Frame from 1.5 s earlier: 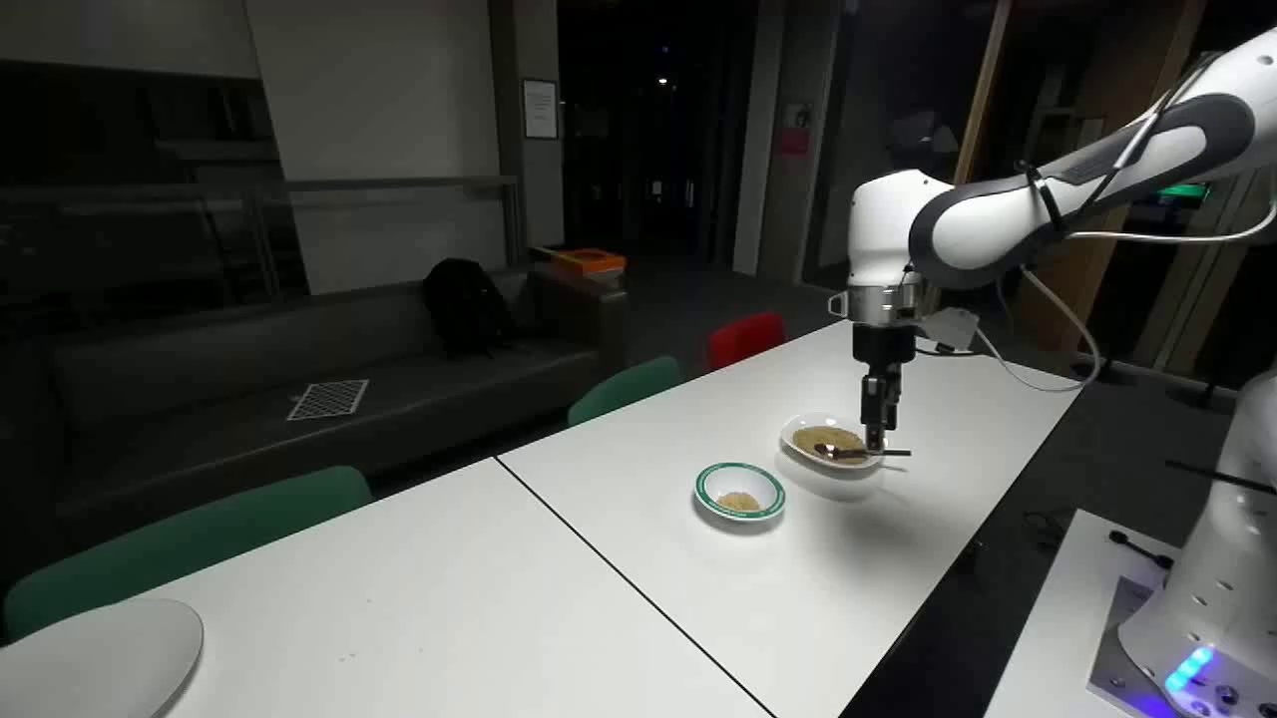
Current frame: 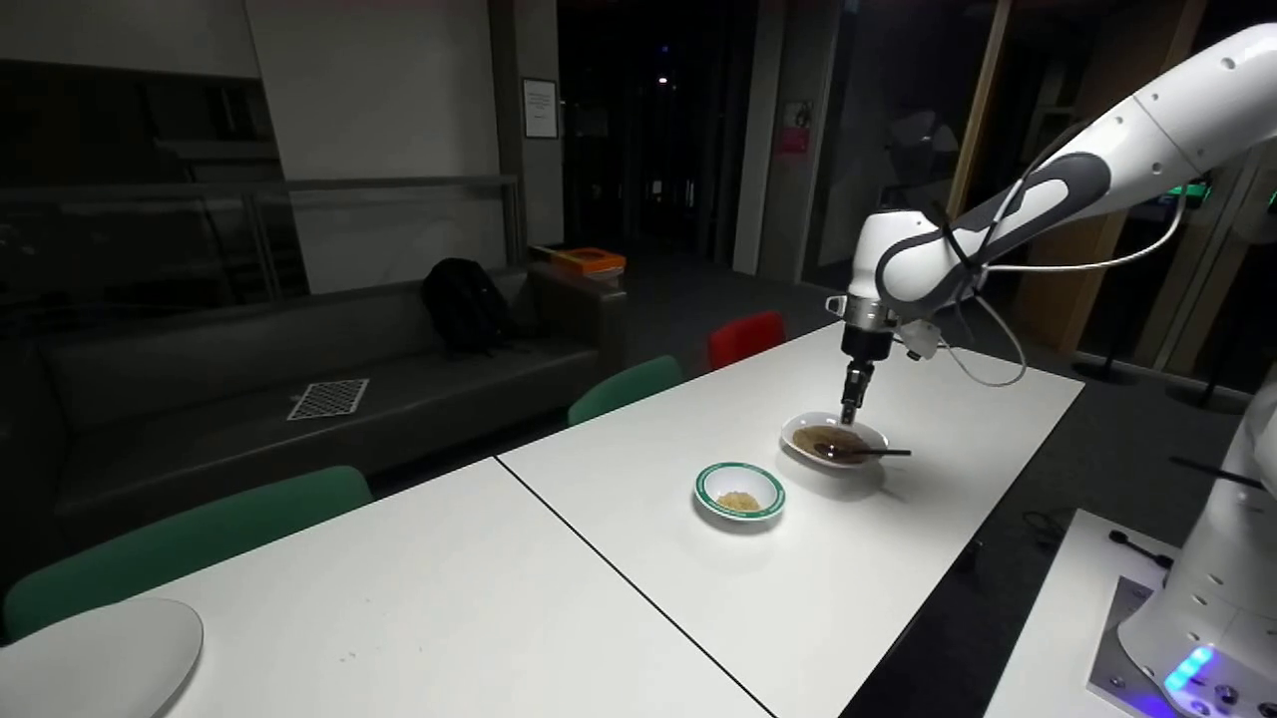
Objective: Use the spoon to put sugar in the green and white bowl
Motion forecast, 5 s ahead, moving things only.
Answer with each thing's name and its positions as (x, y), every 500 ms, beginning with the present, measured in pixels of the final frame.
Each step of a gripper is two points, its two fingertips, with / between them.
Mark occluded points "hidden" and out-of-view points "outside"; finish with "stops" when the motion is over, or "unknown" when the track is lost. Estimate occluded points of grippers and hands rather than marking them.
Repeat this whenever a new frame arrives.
gripper: (854, 406)/(845, 424) (863, 400)/(856, 415) (863, 413)/(872, 431) (870, 420)/(884, 437) (875, 425)/(886, 443) (856, 422)/(869, 444) (859, 423)/(868, 448) (870, 424)/(874, 447) (879, 431)/(880, 452) (888, 436)/(888, 457) (890, 438)/(892, 459)

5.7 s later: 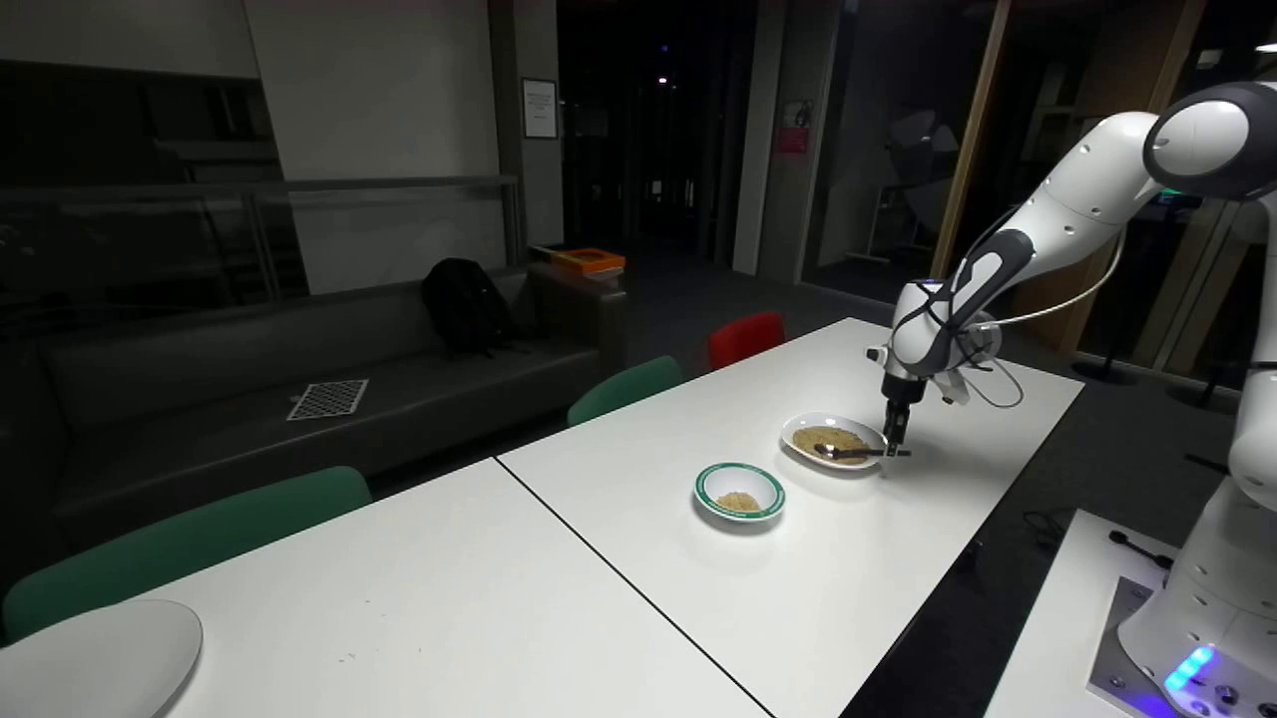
metal spoon: (860, 451) (860, 451) (860, 451) (860, 451) (860, 451) (860, 450) (860, 449) (860, 447) (867, 440) (879, 430) (895, 422)
gripper: (888, 435)/(889, 456) (887, 437)/(888, 458) (884, 438)/(885, 459) (880, 442)/(881, 462) (879, 439)/(878, 459) (876, 444)/(875, 454) (876, 447)/(876, 450) (876, 446)/(875, 449) (882, 437)/(881, 440) (895, 425)/(895, 428) (913, 415)/(913, 418)

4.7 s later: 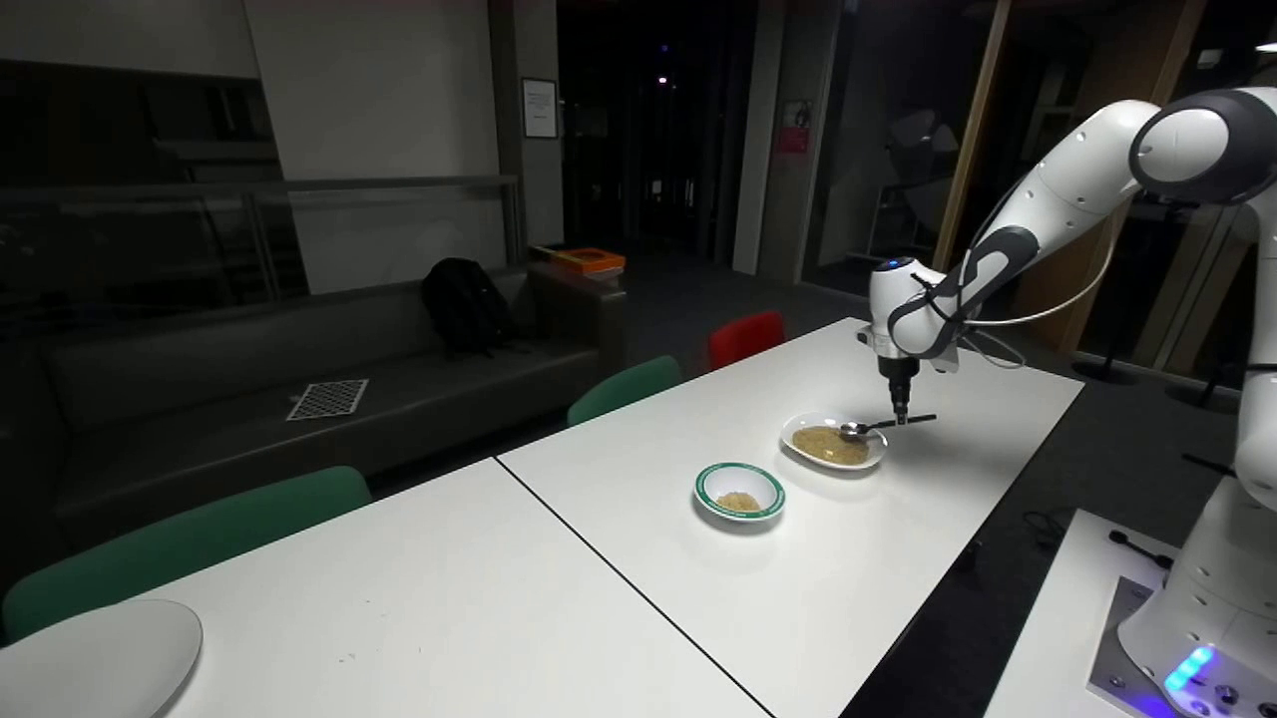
metal spoon: (884, 425) (901, 421) (914, 419) (913, 419) (902, 425) (896, 430) (889, 435) (882, 439) (872, 441) (861, 443) (854, 443)
gripper: (901, 421)/(901, 424) (919, 413)/(919, 417) (927, 411)/(927, 415) (926, 410)/(926, 414) (916, 417)/(916, 420) (908, 421)/(908, 425) (902, 428)/(902, 431) (891, 434)/(890, 436) (878, 437)/(877, 439) (869, 440)/(868, 442) (864, 441)/(862, 443)

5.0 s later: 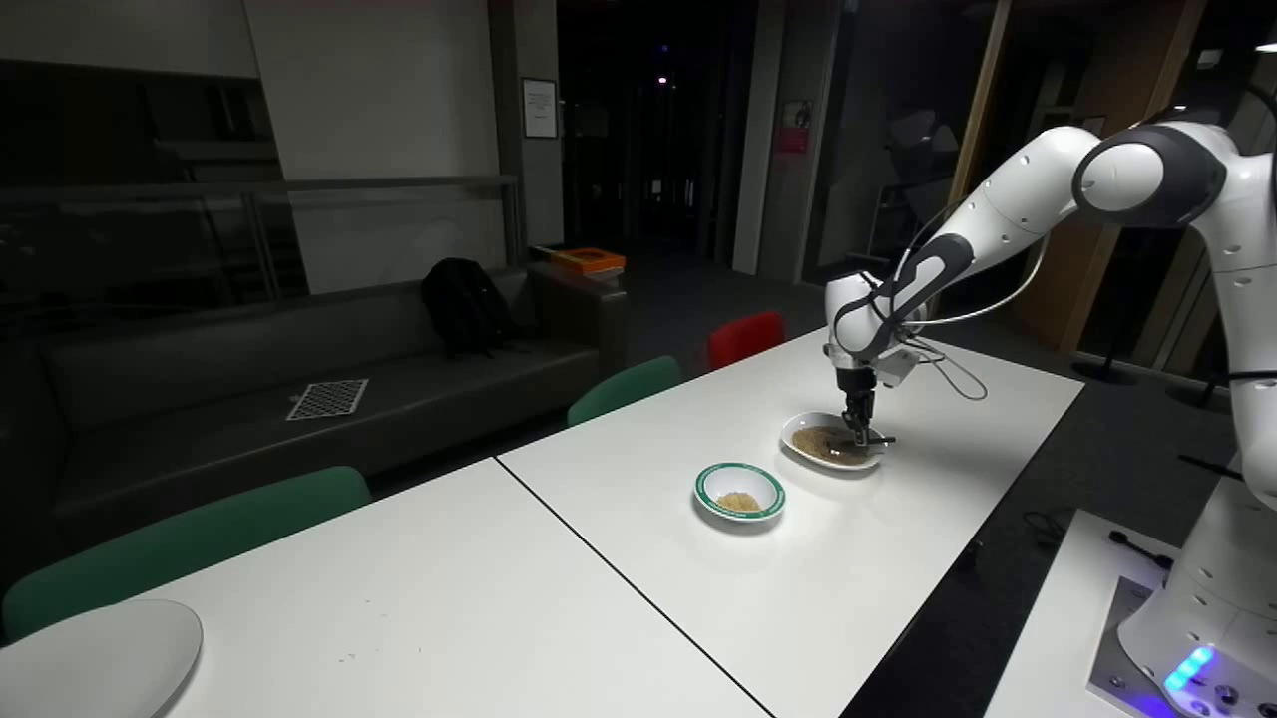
metal spoon: (854, 443) (855, 440) (856, 437) (855, 430) (853, 416) (857, 413) (861, 409) stops
gripper: (864, 441)/(862, 443) (866, 441)/(864, 444) (869, 438)/(867, 440) (871, 429)/(869, 432) (869, 417)/(868, 419) (876, 413)/(874, 415) stops

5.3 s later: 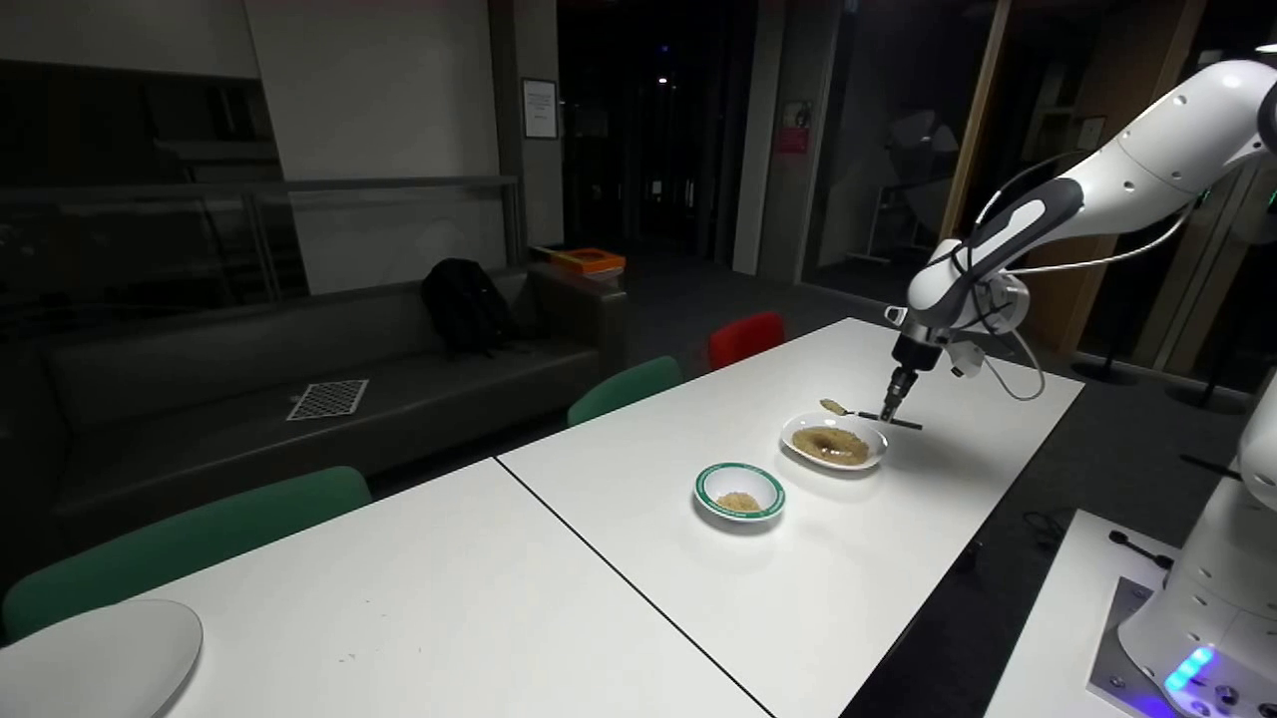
metal spoon: (868, 415) (866, 417) (865, 419) (863, 421) (862, 423) (863, 429) (851, 436) (836, 441) (823, 443) (812, 446) (801, 451)
gripper: (884, 419)/(883, 421) (884, 419)/(883, 421) (882, 421)/(881, 423) (885, 417)/(884, 419) (880, 424)/(879, 426) (881, 429)/(880, 432) (866, 436)/(866, 439) (849, 440)/(850, 443) (840, 440)/(841, 443) (828, 443)/(828, 447) (819, 447)/(820, 451)

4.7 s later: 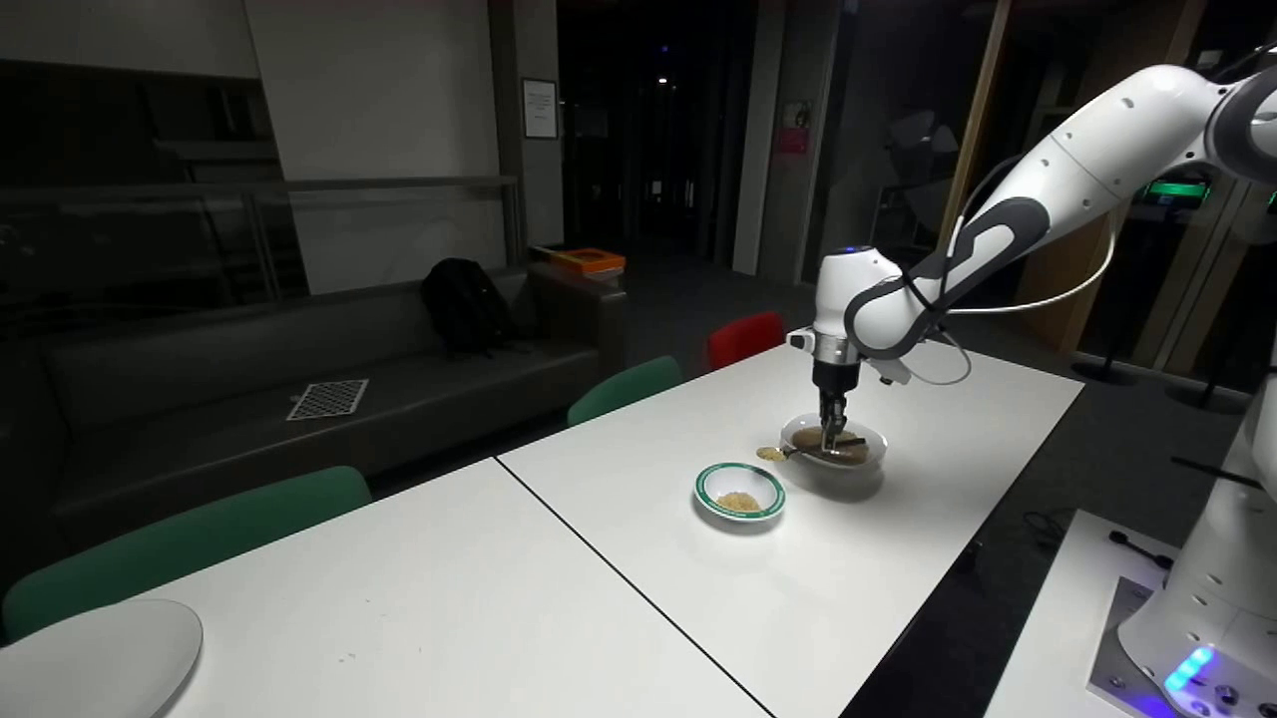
metal spoon: (808, 447) (798, 453) (786, 460) (781, 459) (785, 459) (791, 460) (793, 458) (789, 452) stops
gripper: (825, 445)/(826, 448) (815, 449)/(816, 453) (802, 456)/(804, 459) (796, 454)/(797, 458) (807, 452)/(809, 456) (809, 456)/(811, 460) (809, 449)/(811, 453) (805, 442)/(807, 446) (798, 437)/(801, 441) stops

